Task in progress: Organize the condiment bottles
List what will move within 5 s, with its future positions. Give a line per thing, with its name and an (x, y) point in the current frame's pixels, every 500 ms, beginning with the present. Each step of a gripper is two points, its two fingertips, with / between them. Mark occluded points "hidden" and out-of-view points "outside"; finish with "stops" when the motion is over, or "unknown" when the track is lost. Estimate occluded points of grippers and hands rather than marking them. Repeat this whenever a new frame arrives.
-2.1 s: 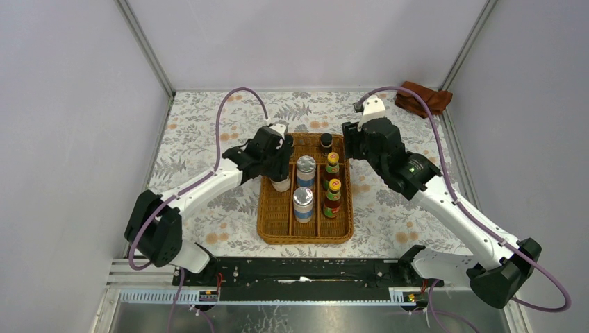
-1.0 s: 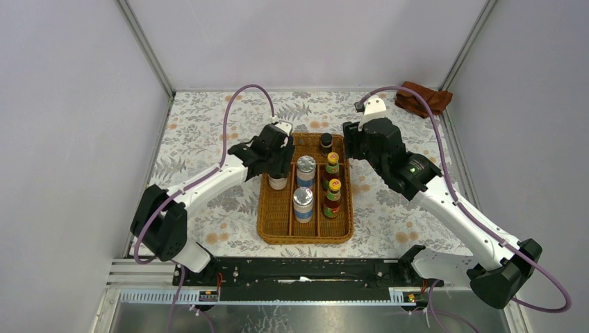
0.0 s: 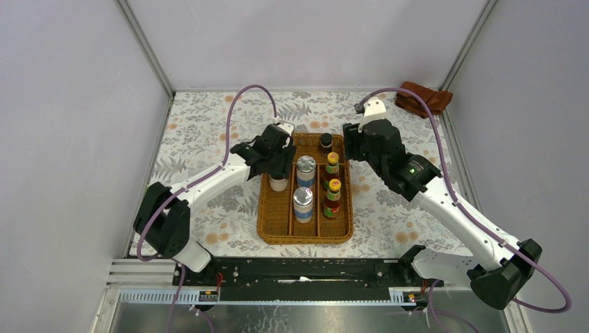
robot's left gripper: (272, 166)/(288, 171) (271, 166)/(288, 171) (270, 166)/(290, 172) (258, 141)/(282, 142) (213, 159)/(236, 145) (192, 199)/(205, 175) (183, 205)/(193, 179) (174, 211)/(185, 186) (172, 208)/(182, 185) (170, 204)/(181, 181) (170, 202)/(180, 182)

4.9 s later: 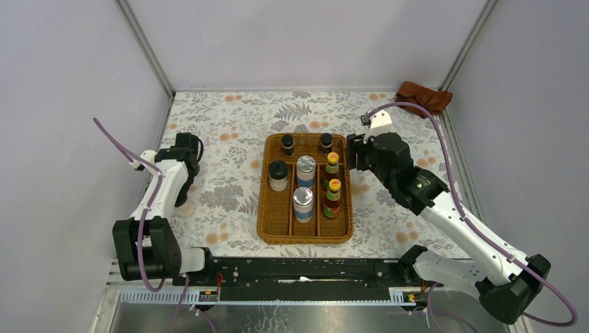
black-lidded white shaker jar: (182, 203) (183, 200) (186, 199) (193, 194) (206, 182) (230, 175) (251, 181) (265, 196) (271, 205) (273, 209) (277, 206)
robot's left gripper: (170, 202)/(180, 182) (172, 198)/(179, 184) (174, 197)/(182, 183) (179, 191)/(190, 178) (193, 176)/(207, 165) (217, 165)/(235, 159) (238, 169)/(257, 166) (254, 184)/(274, 184) (261, 195)/(279, 196) (263, 200)/(281, 201) (266, 197)/(284, 198)
robot's right gripper: (346, 149)/(364, 144) (345, 149)/(364, 144) (345, 149)/(364, 144) (345, 149)/(364, 144) (343, 149)/(361, 144) (342, 145)/(360, 141) (345, 139)/(364, 136) (347, 137)/(366, 134) (348, 136)/(368, 133) stops

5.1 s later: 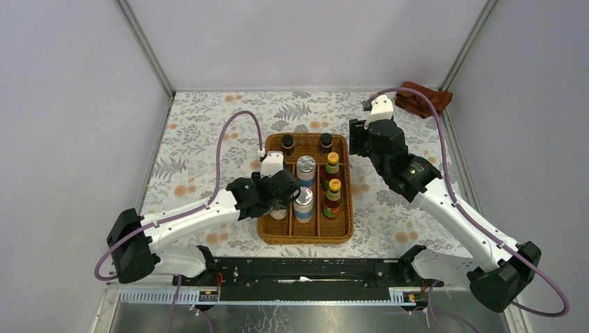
robot's left gripper: (267, 198)/(285, 198) (267, 196)/(284, 197) (268, 195)/(286, 196) (268, 197)/(285, 198) (265, 197)/(287, 200) (261, 197)/(284, 199) (264, 191)/(288, 192) (261, 154)/(289, 155) (207, 95)/(238, 89) (189, 110)/(214, 101) (192, 119)/(216, 109)
robot's right gripper: (352, 135)/(372, 132) (353, 134)/(373, 131) (354, 134)/(374, 131) (354, 134)/(374, 131) (354, 134)/(374, 131) (354, 134)/(374, 131) (355, 133)/(375, 130) (352, 134)/(373, 130) (352, 91)/(376, 88) (384, 84)/(410, 88) (389, 95)/(415, 100)

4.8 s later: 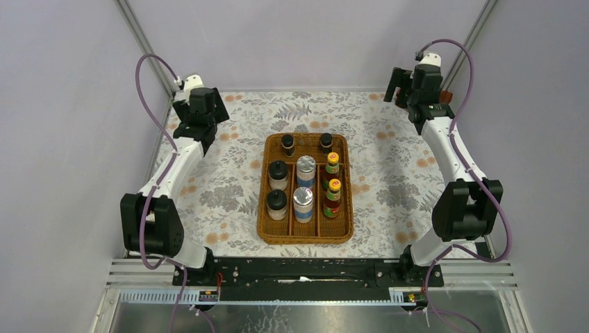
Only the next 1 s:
robot's left gripper: (192, 119)/(215, 109) (196, 124)/(220, 116) (201, 122)/(225, 116)

